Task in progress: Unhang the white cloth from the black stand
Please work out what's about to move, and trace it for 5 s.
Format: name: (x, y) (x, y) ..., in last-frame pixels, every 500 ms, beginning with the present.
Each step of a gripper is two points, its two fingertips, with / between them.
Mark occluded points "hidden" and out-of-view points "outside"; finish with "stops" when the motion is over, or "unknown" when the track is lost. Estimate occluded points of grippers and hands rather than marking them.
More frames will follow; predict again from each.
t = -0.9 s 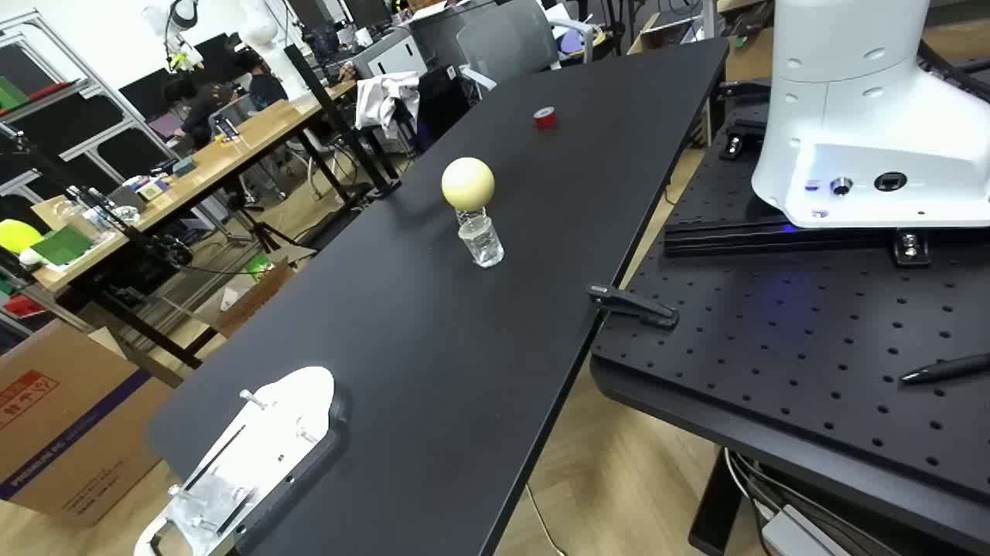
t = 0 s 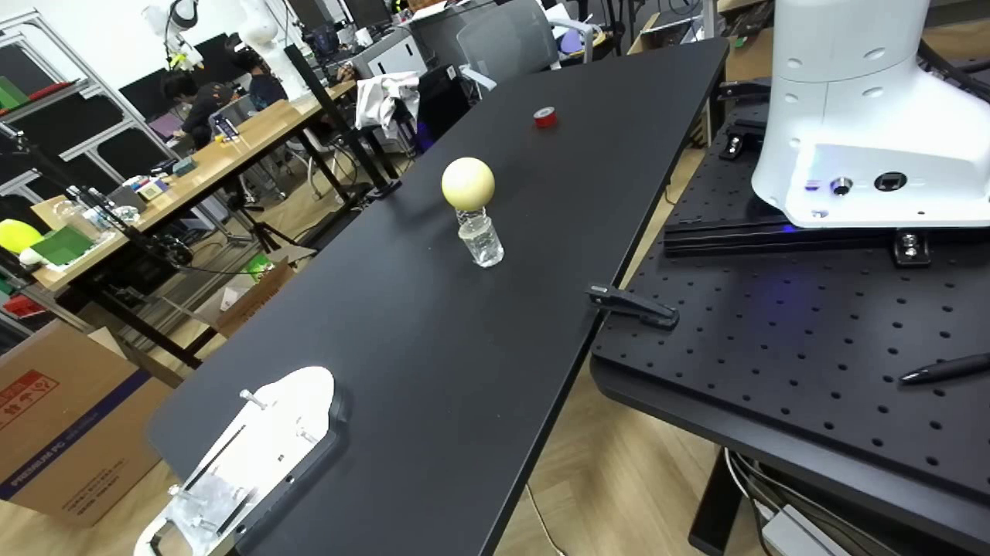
white cloth: (385, 99) (385, 99) (385, 99) (385, 99) (385, 99) (385, 99) (385, 99) (385, 99) (387, 97) (413, 77) (456, 70)
black robot gripper: outside outside outside outside outside (403, 53)/(425, 30) (387, 75)/(405, 56) (377, 89)/(387, 78) (383, 84)/(389, 79) (404, 55)/(410, 51) (447, 34)/(453, 30)

